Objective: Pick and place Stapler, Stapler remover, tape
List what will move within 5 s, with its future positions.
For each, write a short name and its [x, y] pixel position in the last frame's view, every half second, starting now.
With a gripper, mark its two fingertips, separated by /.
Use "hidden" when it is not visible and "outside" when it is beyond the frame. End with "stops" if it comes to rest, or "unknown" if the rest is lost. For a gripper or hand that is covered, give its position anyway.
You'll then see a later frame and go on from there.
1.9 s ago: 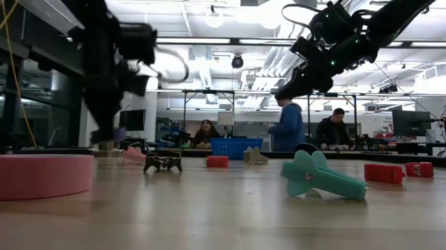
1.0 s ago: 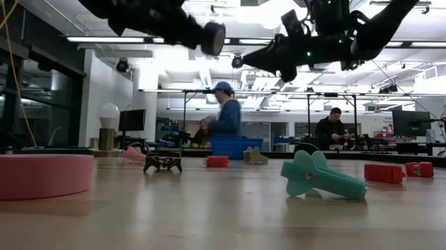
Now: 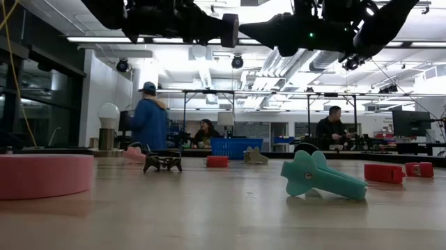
purple tape roll: [229, 31] [229, 31] [229, 34] [229, 40] [230, 52] [233, 73] [234, 84] [227, 106] [223, 125] [224, 130] [224, 135]
robot's left gripper: [234, 29]/[233, 28] [234, 29]/[233, 29] [233, 32]/[232, 31] [233, 36]/[232, 35] [230, 51]/[231, 46] [203, 69]/[207, 71] [191, 84]/[194, 88] [173, 94]/[176, 95] [159, 99]/[162, 98] stops
robot's right gripper: [239, 29]/[240, 28] [231, 32]/[232, 31] [229, 37]/[230, 36] [229, 39]/[230, 38] [230, 49]/[231, 49] [233, 74]/[234, 74] [232, 88]/[233, 87] [227, 107]/[227, 107] [221, 123]/[221, 123] [224, 130]/[224, 129] [224, 132]/[223, 132]

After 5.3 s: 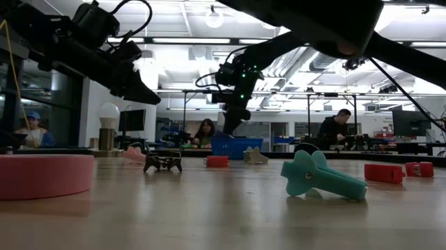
robot's left gripper: [157, 103]/[160, 101] [156, 103]/[160, 102] [155, 103]/[160, 102] [154, 104]/[159, 103] [154, 106]/[159, 104] [151, 111]/[155, 108] [150, 112]/[156, 108] [151, 112]/[156, 108] [149, 114]/[154, 110] [148, 116]/[153, 111] [144, 121]/[148, 114]
robot's right gripper: [224, 137]/[224, 137] [231, 140]/[230, 140] [229, 137]/[228, 136] [230, 126]/[230, 125] [238, 108]/[238, 109] [241, 99]/[240, 100] [245, 88]/[245, 88] [214, 83]/[214, 83] [229, 87]/[229, 87] [268, 85]/[268, 85] [283, 90]/[283, 90]

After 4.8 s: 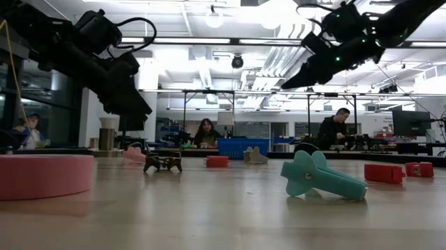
robot's left gripper: [146, 119]/[150, 112] [141, 125]/[145, 118] [142, 124]/[145, 118] [140, 131]/[144, 125] [143, 136]/[145, 132] [142, 139]/[147, 132] [129, 137]/[134, 126] [118, 139]/[125, 132] [88, 144]/[106, 132] [66, 138]/[92, 122] [49, 146]/[72, 145]
robot's right gripper: [281, 88]/[281, 88] [282, 88]/[282, 88] [284, 91]/[284, 91] [289, 99]/[289, 99] [292, 102]/[291, 103] [295, 96]/[294, 96] [299, 87]/[296, 88] [300, 88]/[297, 89] [301, 86]/[297, 88] [302, 83]/[298, 85] [307, 82]/[302, 84]

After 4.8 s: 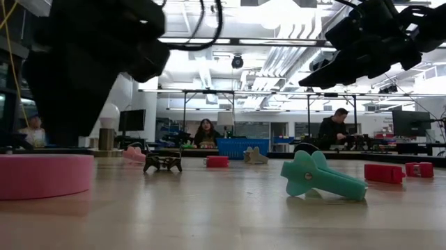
pink tape roll: [39, 176] [39, 176] [39, 176] [39, 172] [44, 167] [169, 121] [223, 110] [242, 105] [257, 98] [265, 89] [268, 86]
robot's left gripper: [58, 147]/[83, 140] [36, 146]/[60, 147] [11, 165]/[28, 168] [3, 174]/[12, 175] [46, 174]/[47, 174] [163, 115]/[165, 116] [216, 107]/[218, 108] [240, 105]/[241, 106] [250, 98]/[252, 98] [258, 90]/[259, 90] [259, 90]/[260, 90]
robot's right gripper: [304, 81]/[299, 84] [310, 80]/[304, 83] [311, 80]/[304, 83] [311, 80]/[304, 83] [311, 81]/[305, 83] [309, 82]/[302, 84] [287, 80]/[281, 81] [275, 94]/[271, 94] [270, 97]/[268, 99] [271, 84]/[266, 86] [270, 82]/[268, 83]

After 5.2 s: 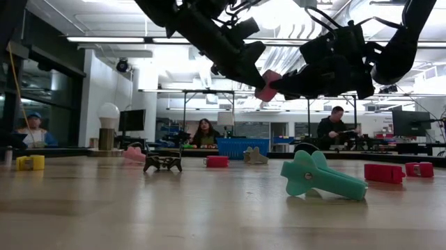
pink tape roll: [268, 85] [266, 88] [253, 96] [246, 112] [249, 126] [244, 130] [239, 133] [239, 133] [241, 132] hidden hidden
robot's left gripper: [259, 90]/[261, 90] [235, 97]/[241, 101] [205, 103]/[210, 109] [194, 96]/[198, 101] [190, 90]/[195, 95] [187, 91]/[192, 95] [185, 92]/[190, 96] [181, 87]/[186, 92] [175, 76]/[181, 80] [174, 74]/[179, 78] [171, 74]/[176, 78]
robot's right gripper: [270, 83]/[269, 83] [266, 89]/[266, 89] [245, 95]/[246, 96] [236, 103]/[237, 105] [238, 121]/[240, 123] [235, 126]/[237, 127] [230, 127]/[237, 132] [230, 126]/[241, 132] [233, 125]/[244, 132] [239, 119]/[251, 127] [229, 108]/[242, 113]

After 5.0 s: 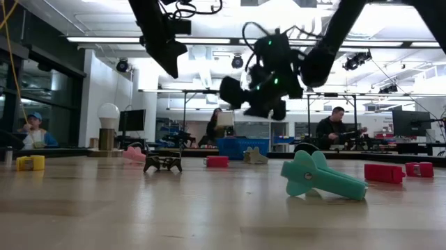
beige staple remover: [255, 156] [255, 156] [255, 156] [254, 156] [251, 156] [248, 156] [247, 156] [248, 155] [252, 135] [314, 97] hidden
robot's left gripper: [171, 74]/[176, 78] [159, 72]/[163, 73] [142, 71]/[143, 66] [136, 77]/[135, 72] [135, 81]/[133, 76] [134, 83]/[132, 78] stops
robot's right gripper: [229, 108]/[242, 113] [244, 95]/[251, 92] [261, 118]/[260, 117] [268, 152]/[264, 148] [261, 157]/[256, 154] [253, 161]/[248, 158] [253, 160]/[250, 159] [252, 160]/[250, 159] [258, 138]/[256, 137] [324, 98]/[321, 100] outside

